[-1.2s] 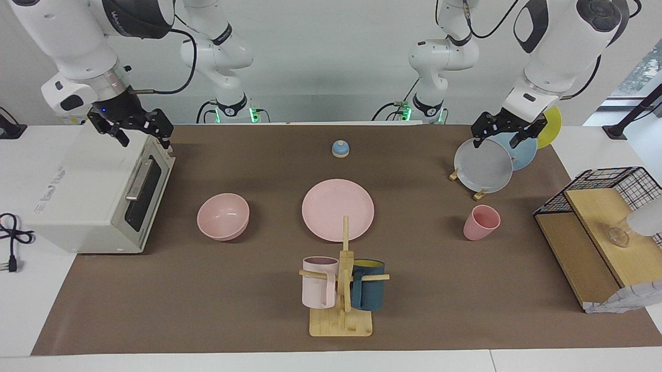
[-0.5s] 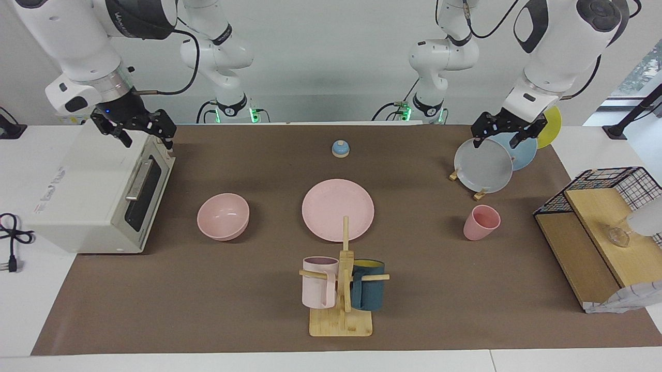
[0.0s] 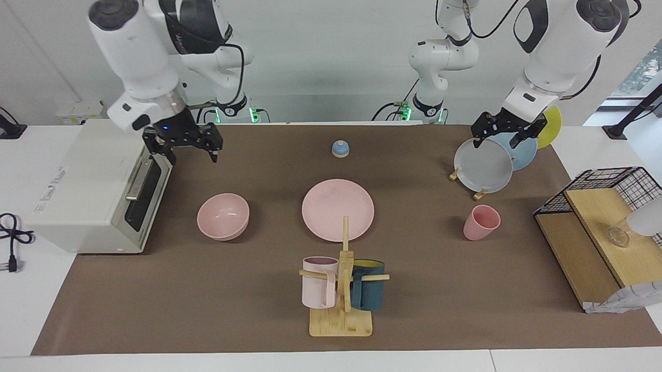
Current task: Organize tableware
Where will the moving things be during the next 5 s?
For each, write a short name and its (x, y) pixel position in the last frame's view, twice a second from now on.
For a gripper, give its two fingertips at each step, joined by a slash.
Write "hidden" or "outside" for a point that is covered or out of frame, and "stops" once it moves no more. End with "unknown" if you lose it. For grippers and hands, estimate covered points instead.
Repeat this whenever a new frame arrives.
pink bowl: (223, 217) (223, 217) (223, 217) (223, 217) (251, 209) (310, 195) (340, 197) stops
pink cup: (481, 222) (481, 222) (481, 222) (481, 222) (481, 222) (481, 222) (481, 222) (481, 222) (481, 222) (481, 222) (474, 201)
robot's left gripper: (478, 145)/(512, 145) (478, 145)/(512, 145) (478, 145)/(511, 145) (478, 150)/(512, 150) (476, 170)/(509, 169) (470, 206)/(501, 205) (466, 220)/(496, 218) (459, 222)/(487, 218) (460, 224)/(477, 221) (470, 224)/(472, 224) (466, 198)/(468, 198)
robot's right gripper: (179, 165)/(217, 162) (228, 212)/(260, 209) (234, 213)/(263, 211) (243, 214)/(256, 213) (260, 206)/(262, 206) (351, 194)/(352, 194) (363, 200)/(365, 200) (357, 199)/(358, 199) (344, 196)/(360, 197) (267, 174)/(300, 177) (191, 165)/(229, 168)

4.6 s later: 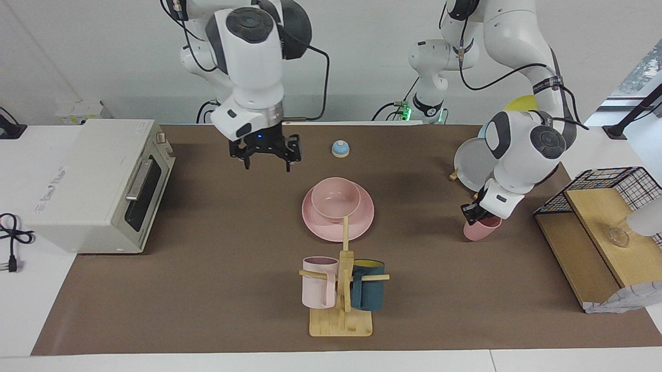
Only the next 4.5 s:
pink cup: (481, 222) (470, 198) (397, 182) (356, 182) (341, 193) (338, 196) stops
robot's left gripper: (472, 224)/(473, 223) (458, 195)/(460, 195) (378, 179)/(380, 179) (331, 188)/(332, 187) (328, 196)/(329, 196) (326, 200)/(328, 200) (322, 202)/(331, 199) (329, 197)/(357, 189) (444, 179)/(476, 173) (475, 155)/(508, 154)
robot's right gripper: (250, 167)/(287, 170) (183, 165)/(221, 169) (164, 154)/(200, 157) (150, 151)/(186, 152) (144, 153)/(180, 155) (143, 154)/(180, 155) (142, 150)/(179, 152) stops

